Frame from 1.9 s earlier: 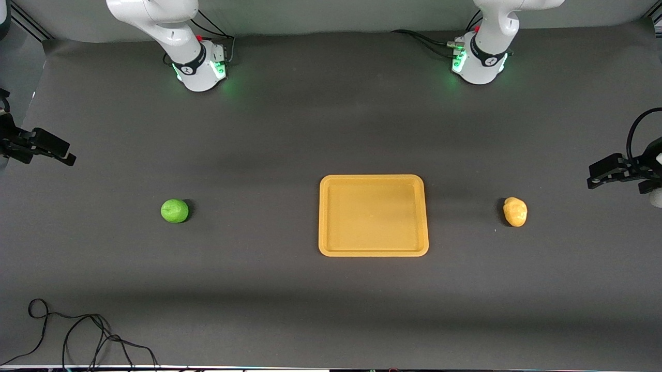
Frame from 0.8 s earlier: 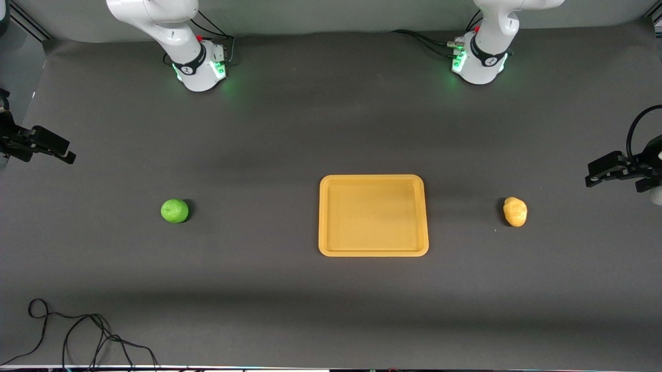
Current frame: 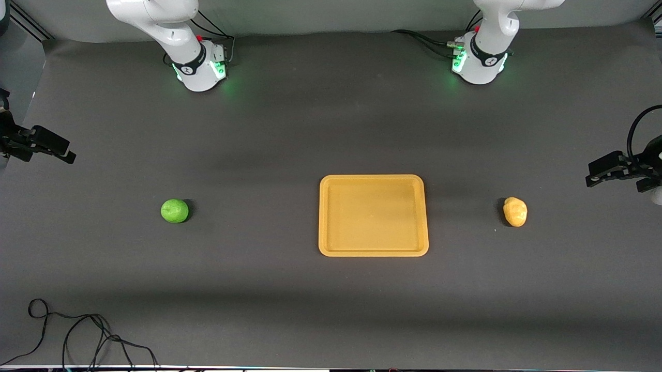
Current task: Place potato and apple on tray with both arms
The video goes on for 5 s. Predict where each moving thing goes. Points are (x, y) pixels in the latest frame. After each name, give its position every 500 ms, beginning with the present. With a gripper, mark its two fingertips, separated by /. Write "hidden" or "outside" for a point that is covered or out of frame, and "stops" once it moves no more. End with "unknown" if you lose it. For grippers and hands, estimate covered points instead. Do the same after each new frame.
yellow potato: (515, 212) (515, 212) (515, 212) (515, 212) (515, 212) (515, 212) (515, 212) (516, 212) (516, 211) (509, 210) (479, 206)
robot's left gripper: (590, 182)/(637, 187) (590, 182)/(638, 187) (590, 182)/(637, 187) (589, 184)/(636, 188) (548, 225)/(585, 228) (518, 235)/(550, 238) (510, 225)/(539, 229) (510, 220)/(539, 224) (512, 221)/(529, 223) (508, 222)/(523, 224) (475, 219)/(490, 219)

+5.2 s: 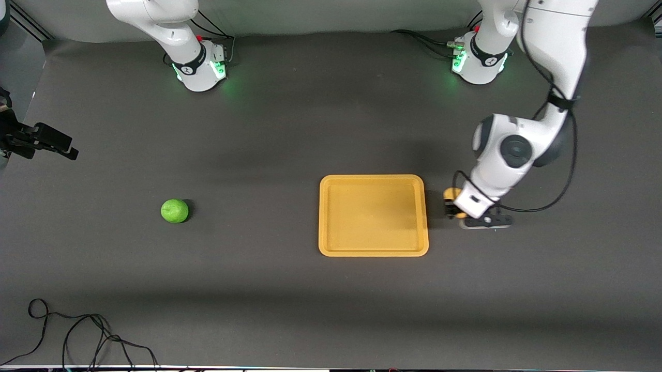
yellow potato: (455, 203) (410, 206) (400, 212) (395, 213) stops
green apple: (175, 211) (175, 211) (175, 211) (175, 211) (175, 211) (175, 211) (175, 211) (175, 211) (175, 211) (174, 211) (158, 207)
robot's left gripper: (449, 216)/(464, 215) (406, 219)/(420, 217) (397, 225)/(412, 222) (392, 227)/(418, 222) (395, 226)/(422, 220) (440, 212)/(474, 209) (537, 190)/(577, 194) (585, 170)/(629, 175) (595, 169)/(640, 174) stops
robot's right gripper: (35, 155)/(74, 156) (35, 155)/(74, 156) (35, 155)/(74, 156) (35, 155)/(74, 156) (34, 155)/(74, 156) (35, 155)/(74, 156) (53, 164)/(91, 165) (116, 203)/(147, 204) (142, 213)/(169, 214) (154, 212)/(180, 213) (160, 211)/(183, 212)

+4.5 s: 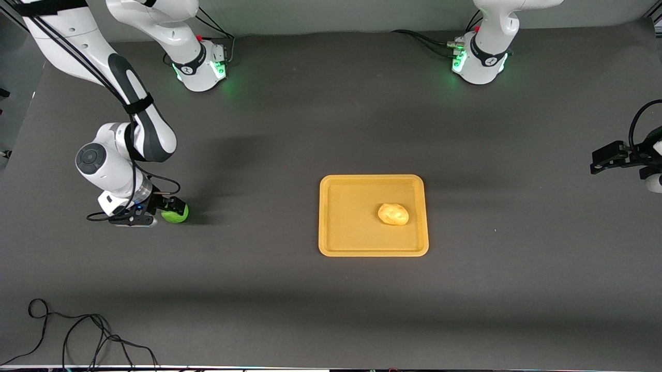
green apple: (175, 211) (159, 207) (143, 204) (153, 201) (231, 198) (310, 195) (347, 203) (349, 212) stops
robot's right gripper: (154, 212)/(180, 213) (159, 211)/(183, 212) (153, 214)/(174, 214) (113, 198)/(140, 198) (223, 195)/(251, 198) (315, 186)/(341, 191) (333, 206)/(355, 211) (334, 211)/(355, 215) (336, 212)/(357, 216) stops

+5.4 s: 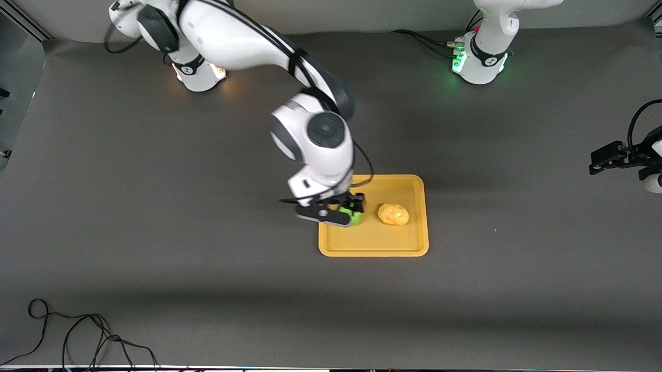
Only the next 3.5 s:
robot's right gripper: (320, 207)/(351, 213) (234, 196)/(272, 200) (120, 172)/(161, 170) (43, 170)/(84, 171) (33, 169)/(74, 170) (34, 165)/(74, 167) (39, 160)/(78, 162) (40, 159)/(79, 161)

